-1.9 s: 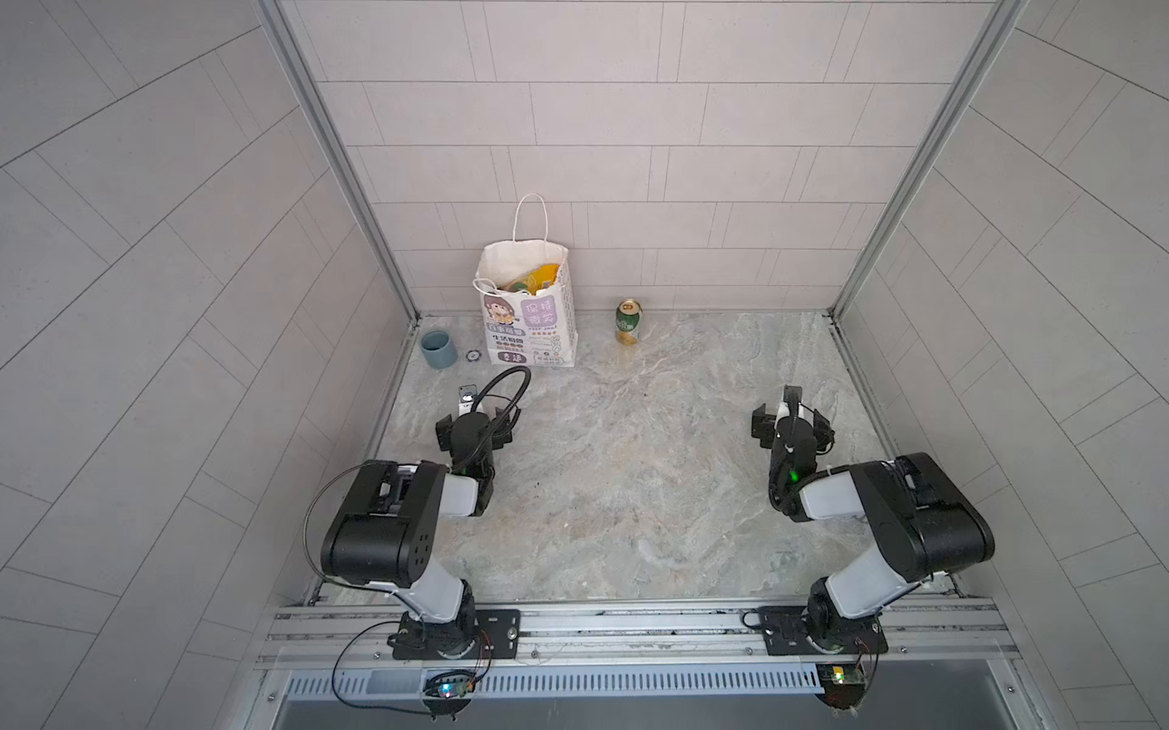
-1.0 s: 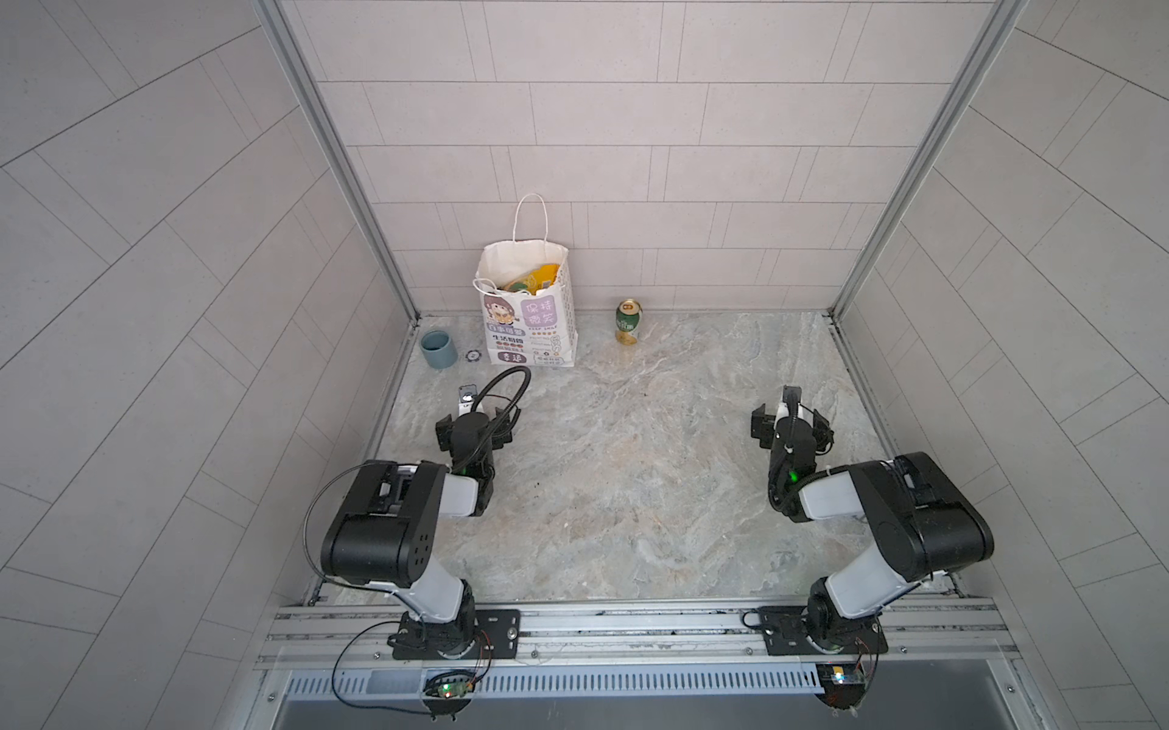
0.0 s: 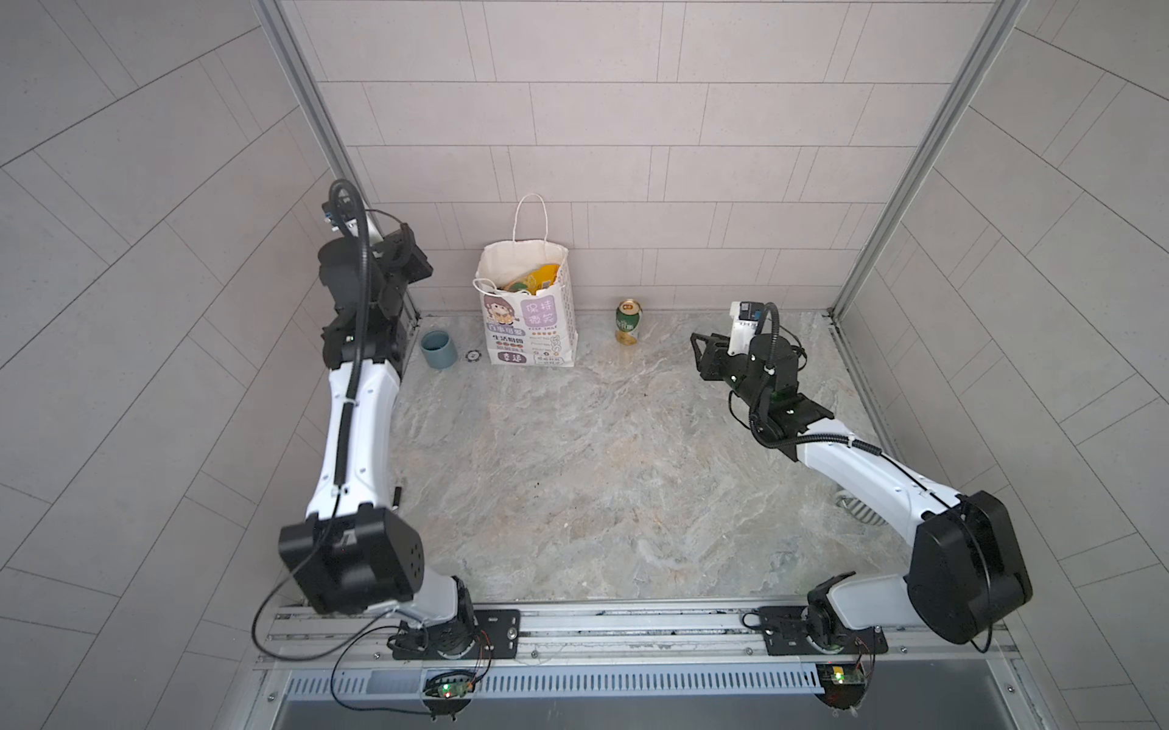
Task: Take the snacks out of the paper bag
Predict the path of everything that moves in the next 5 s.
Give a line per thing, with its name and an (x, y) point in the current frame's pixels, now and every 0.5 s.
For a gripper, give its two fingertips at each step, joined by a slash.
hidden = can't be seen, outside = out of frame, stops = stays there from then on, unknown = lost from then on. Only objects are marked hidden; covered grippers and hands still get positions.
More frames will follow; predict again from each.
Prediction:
white printed paper bag: (528, 305) (528, 305) (528, 305) (528, 305) (541, 309) (554, 312) (558, 314) (557, 314) (558, 314) (563, 317) (569, 322)
yellow snack packet: (533, 287) (533, 287) (533, 287) (533, 287) (546, 290) (558, 294) (563, 296) (564, 296) (566, 297) (570, 300) (576, 304)
left gripper: (406, 226)/(429, 270) (437, 246)/(438, 257) (471, 268)/(471, 277) (480, 285)/(480, 296) (497, 287)/(497, 297) (514, 289)/(514, 299) (495, 272)/(494, 283) (505, 266)/(503, 277) (516, 277)/(513, 288) (524, 280)/(520, 290) (535, 279)/(532, 286)
right gripper: (692, 336)/(701, 369) (669, 356)/(683, 383) (654, 345)/(669, 372) (643, 318)/(659, 345) (622, 305)/(635, 327) (602, 293)/(611, 310) (595, 297)/(603, 312) (604, 287)/(617, 308) (614, 296)/(627, 318) (622, 303)/(635, 325) (630, 302)/(644, 326)

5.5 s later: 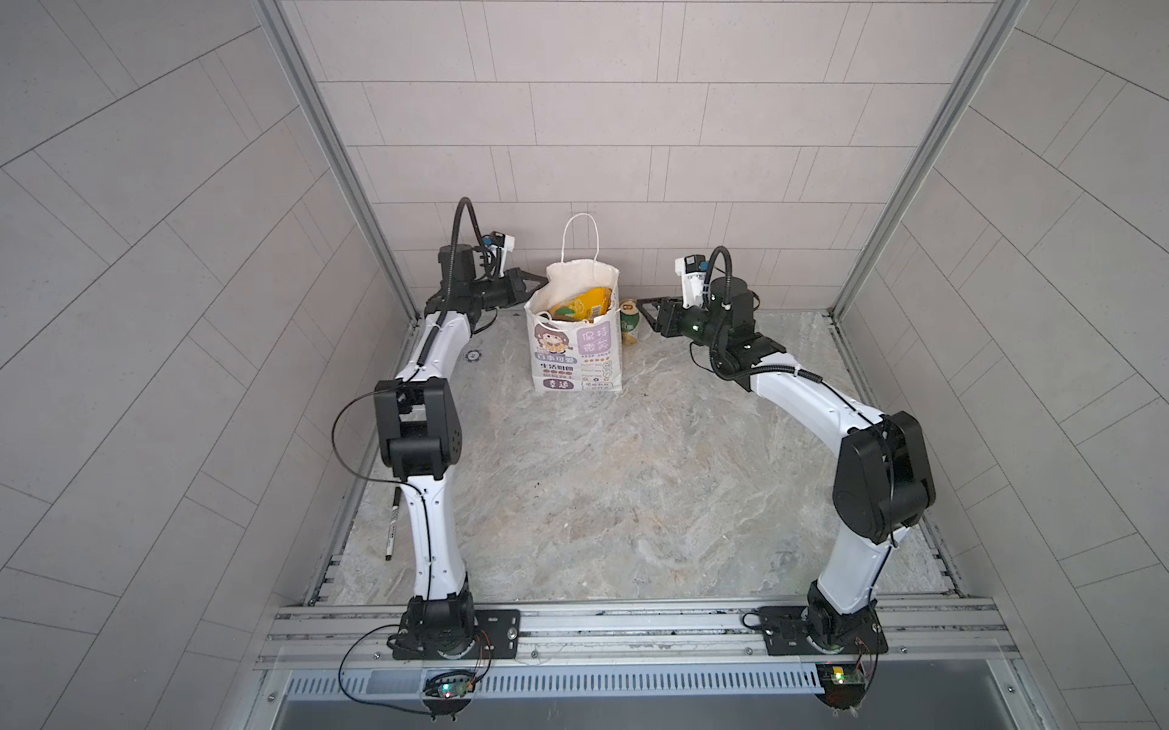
white printed paper bag: (575, 327) (575, 327) (580, 329) (591, 335) (608, 347) (623, 358) (623, 358) (623, 358) (624, 366) (630, 379) (635, 383)
yellow snack packet: (583, 308) (583, 308) (587, 311) (597, 316) (612, 328) (625, 338) (625, 338) (625, 338) (625, 349) (633, 363) (639, 368)
green snack packet: hidden hidden hidden hidden hidden (656, 336) (657, 338) (658, 339) (659, 355) (668, 368) (675, 372)
left gripper: (546, 277)/(544, 283) (539, 288)/(539, 299) (540, 301)/(539, 316) (551, 319)/(548, 336) (563, 320)/(559, 337) (571, 317)/(566, 335) (558, 315)/(556, 339) (544, 312)/(546, 343) (551, 308)/(550, 338) (567, 314)/(565, 348) (574, 318)/(572, 354)
right gripper: (637, 301)/(652, 327) (635, 300)/(651, 327) (636, 301)/(652, 327) (642, 304)/(657, 328) (661, 296)/(676, 322) (677, 289)/(691, 317) (663, 298)/(673, 324) (648, 308)/(656, 330) (655, 325)/(658, 349) (672, 347)/(674, 370) (677, 346)/(682, 368)

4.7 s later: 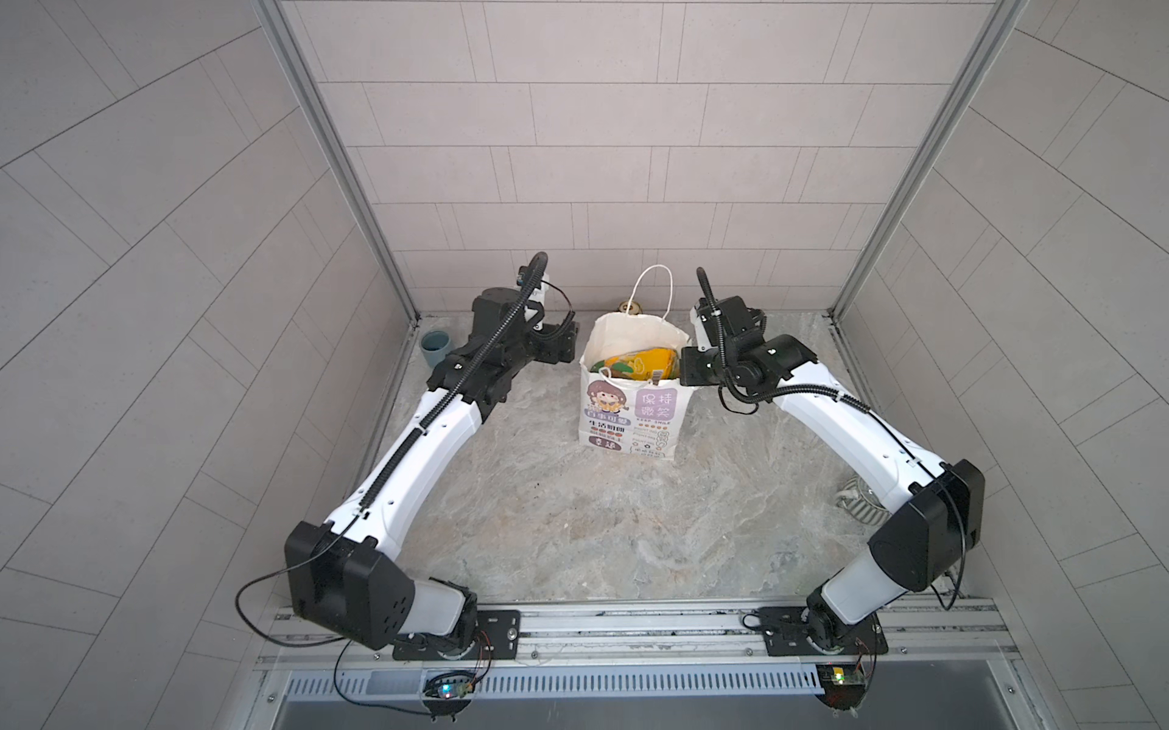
white printed paper bag: (634, 385) (636, 381) (636, 381) (636, 381) (640, 374) (647, 360) (647, 364) (643, 381) (637, 396) stops
yellow snack packet: (639, 369) (639, 367) (639, 367) (639, 367) (644, 361) (652, 351) (650, 362) (641, 389) (636, 401) stops
green snack packet: (674, 372) (676, 372) (676, 372) (676, 372) (680, 366) (687, 356) (686, 372) (678, 406) (669, 423) stops
left gripper: (575, 319)/(574, 356) (574, 318)/(572, 352) (587, 319)/(579, 349) (600, 330)/(586, 354) (600, 326)/(585, 352) (596, 313)/(581, 343) (598, 339)/(585, 371) (612, 390)/(599, 420) (645, 410)/(632, 434) (666, 417)/(653, 439) (676, 412)/(660, 434)
right gripper: (681, 358)/(683, 380) (674, 338)/(681, 360) (674, 322)/(687, 342) (660, 324)/(679, 341) (659, 319)/(678, 334) (668, 312)/(682, 325) (670, 329)/(682, 341) (667, 363)/(676, 374) (660, 375)/(668, 388) stops

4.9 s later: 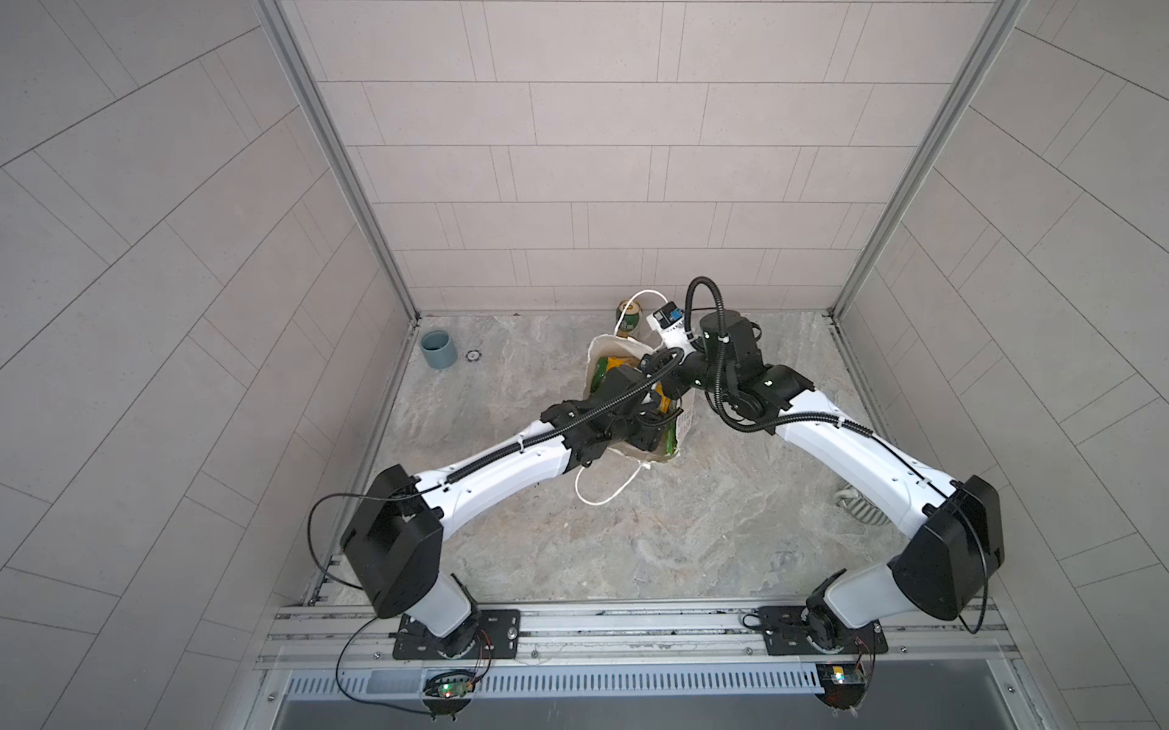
yellow snack packet: (636, 401) (632, 398) (634, 398) (634, 398) (634, 398) (629, 387) (628, 387) (606, 360) (544, 333) (469, 355) (471, 405)
left gripper: (676, 412)/(661, 434) (676, 411)/(658, 431) (665, 405)/(652, 425) (650, 405)/(640, 422) (636, 405)/(628, 418) (620, 390)/(614, 399) (622, 383)/(616, 392) (609, 354)/(605, 363) (553, 329)/(549, 337) (484, 342)/(479, 347) (475, 375)/(466, 381)

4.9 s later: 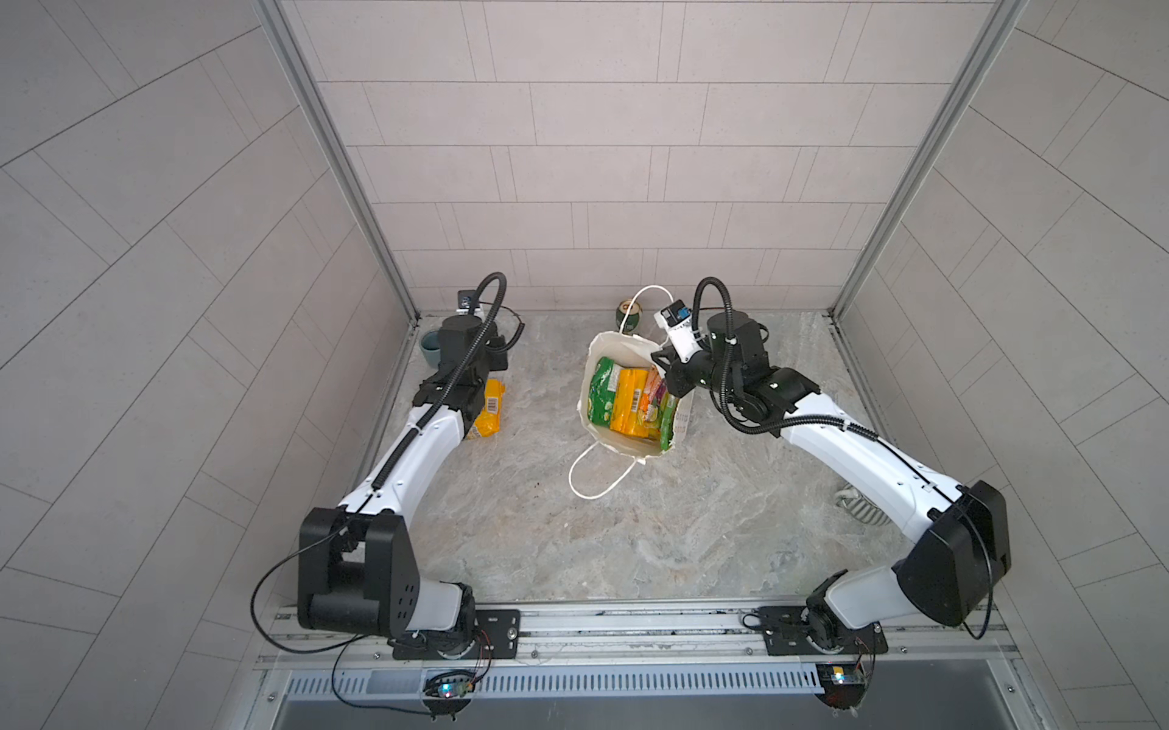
white printed paper bag: (634, 394) (632, 389) (632, 389) (632, 389) (632, 389) (632, 389) (632, 391) (622, 411) stops
green snack packet: (667, 416) (665, 412) (665, 412) (665, 412) (665, 412) (665, 412) (665, 415) (655, 438) stops
left gripper: (479, 374)/(471, 378) (460, 380)/(444, 392) (477, 383)/(454, 395) (494, 385)/(466, 397) (480, 385)/(449, 400) (478, 386)/(447, 400) (488, 355)/(458, 370) (555, 370)/(544, 396) (616, 405)/(602, 434) (646, 418)/(629, 450) (659, 427)/(643, 457)
right gripper: (661, 372)/(669, 385) (661, 370)/(669, 383) (661, 370)/(669, 383) (661, 370)/(669, 383) (661, 370)/(669, 383) (661, 370)/(669, 383) (660, 373)/(667, 386) (648, 402)/(655, 415) stops

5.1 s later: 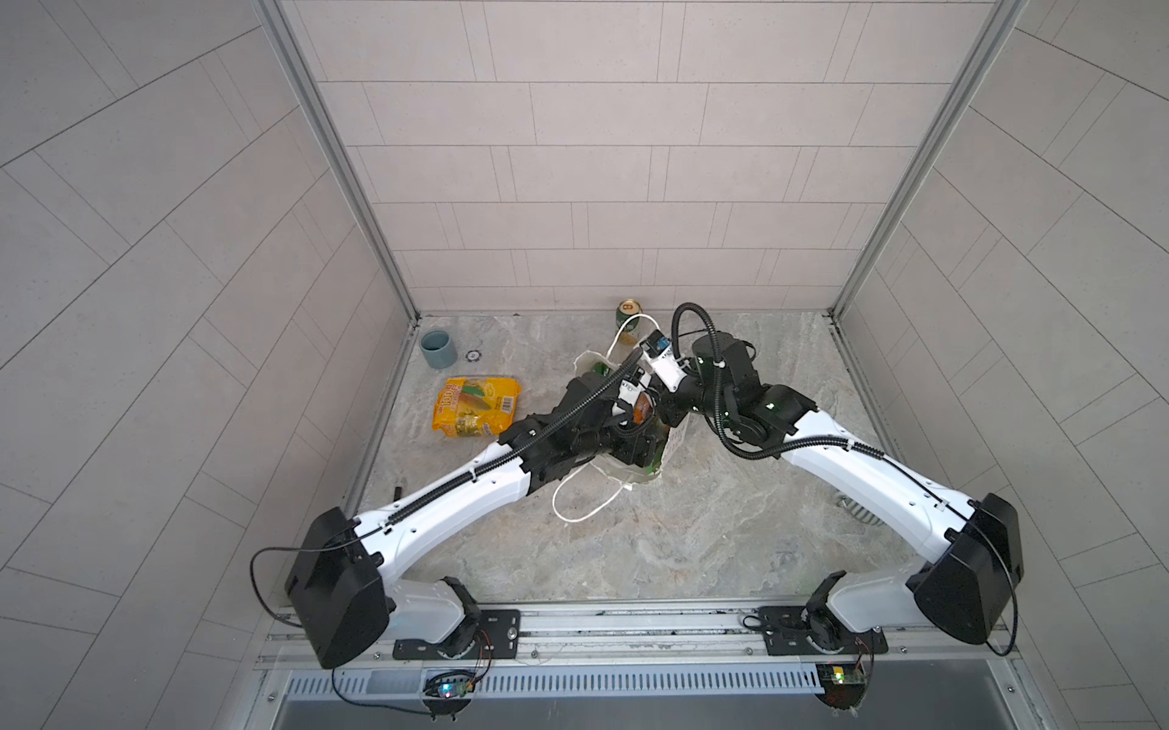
green snack packet: (654, 442) (652, 440) (652, 437) (649, 436) (636, 423) (610, 401) (579, 383) (557, 384) (536, 385) (533, 369) (559, 381)
left gripper: (661, 429)/(645, 458) (658, 433)/(645, 454) (648, 434)/(642, 448) (641, 436)/(636, 445) (631, 428)/(625, 437) (589, 393)/(584, 402) (557, 378)/(554, 387) (543, 377)/(540, 386) (529, 376)/(527, 385) (530, 361)/(528, 372) (543, 370)/(541, 383)

